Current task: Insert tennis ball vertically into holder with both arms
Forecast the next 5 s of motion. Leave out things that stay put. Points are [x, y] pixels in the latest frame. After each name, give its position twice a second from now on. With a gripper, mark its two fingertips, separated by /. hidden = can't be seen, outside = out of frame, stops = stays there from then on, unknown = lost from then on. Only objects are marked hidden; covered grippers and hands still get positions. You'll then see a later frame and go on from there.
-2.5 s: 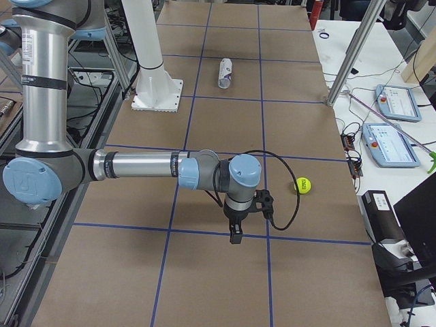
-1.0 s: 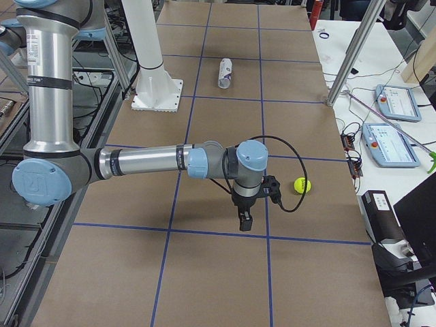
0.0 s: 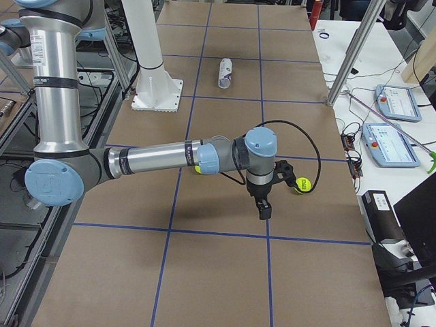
robot's left gripper: outside [277, 1]/[268, 6] [282, 12]/[270, 16] [267, 34]/[253, 35] [253, 51]/[238, 51] [247, 60]/[232, 59] [238, 68]/[223, 68] [232, 74]/[218, 74] [232, 77]/[218, 77] [234, 80]/[219, 81] [233, 83]/[219, 83]

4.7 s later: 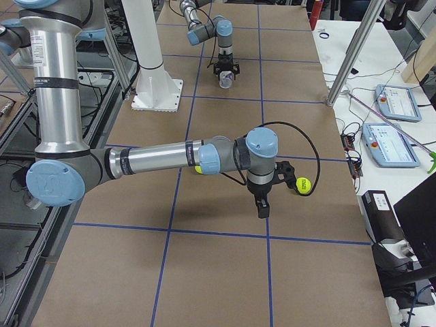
clear tennis ball can: [226, 73] [227, 73] [227, 73] [226, 73] [226, 73] [226, 73] [226, 70] [226, 68] [227, 66] [230, 65] [239, 71]
robot's left gripper: [233, 81]/[219, 81] [232, 84]/[218, 84] [232, 84]/[218, 84] [232, 85]/[218, 85] [231, 86]/[218, 86] [231, 86]/[219, 86] [231, 85]/[219, 85] [233, 75]/[221, 75] [234, 68]/[220, 69] [239, 61]/[225, 63] [253, 56]/[239, 58]

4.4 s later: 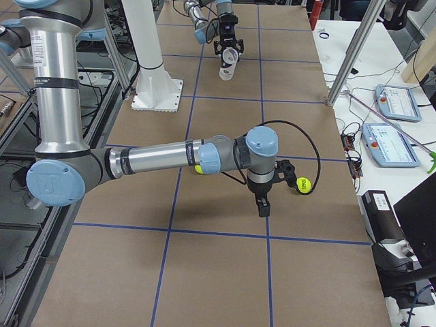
clear tennis ball can: [228, 64] [238, 70] [247, 75] [247, 78] [245, 81] [244, 83] stops
robot's left gripper: [237, 63]/[223, 64] [249, 56]/[235, 57] [260, 62]/[247, 65] [255, 72]/[243, 74] [255, 73]/[242, 76] [254, 74]/[241, 77] [253, 75]/[239, 78] [253, 75]/[238, 79] [252, 76]/[238, 80] stops

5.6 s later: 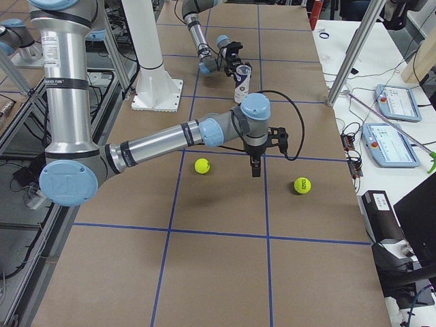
yellow tennis ball: [202, 166] [202, 166] [202, 166] [202, 166] [202, 166] [202, 165] [203, 164] [204, 162] [215, 135] [227, 103] [233, 76]
robot's right gripper: [254, 157]/[256, 177] [244, 134]/[243, 152] [219, 132]/[216, 147] [207, 141]/[204, 157] [206, 156]/[205, 173] [205, 154]/[204, 171] [202, 159]/[201, 175] [204, 160]/[203, 171] [214, 145]/[213, 156] [231, 106]/[229, 115] [234, 73]/[231, 82]

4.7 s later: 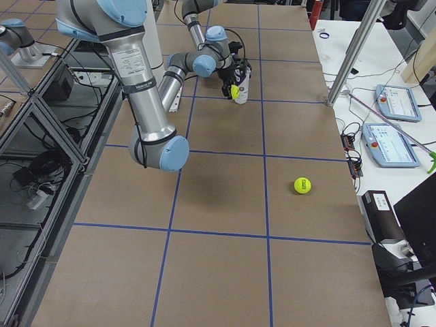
yellow tennis ball: [232, 92] [233, 68] [236, 69] [238, 72] [240, 76] [240, 83] [240, 90] [240, 97] hidden hidden hidden
robot's right gripper: [233, 92]/[231, 102] [234, 66]/[232, 75] [240, 56]/[237, 65] [241, 56]/[238, 64] [242, 54]/[238, 66] [243, 53]/[239, 66] [256, 62]/[254, 75] [275, 82]/[275, 95] [287, 96]/[289, 110] [294, 106]/[297, 120] [300, 127]/[305, 142]

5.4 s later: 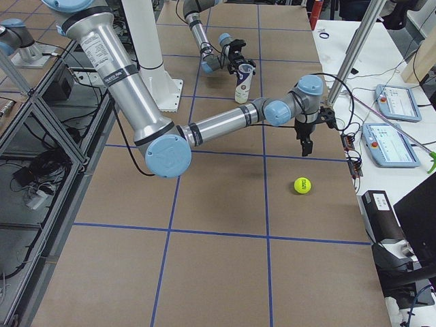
yellow tennis ball with black logo: [302, 185] [302, 185] [302, 185] [302, 185] [303, 183] [304, 181] [304, 179] [301, 150] [298, 121] [273, 88] [251, 59]
robot's right gripper: [299, 141]/[305, 157] [301, 160]/[307, 176] [301, 170]/[307, 187] [301, 175]/[307, 192] [299, 178]/[304, 195] [297, 178]/[302, 193] [299, 177]/[303, 188] [303, 146]/[306, 157] [290, 111]/[290, 121] [264, 73]/[262, 83] [248, 56]/[245, 65]

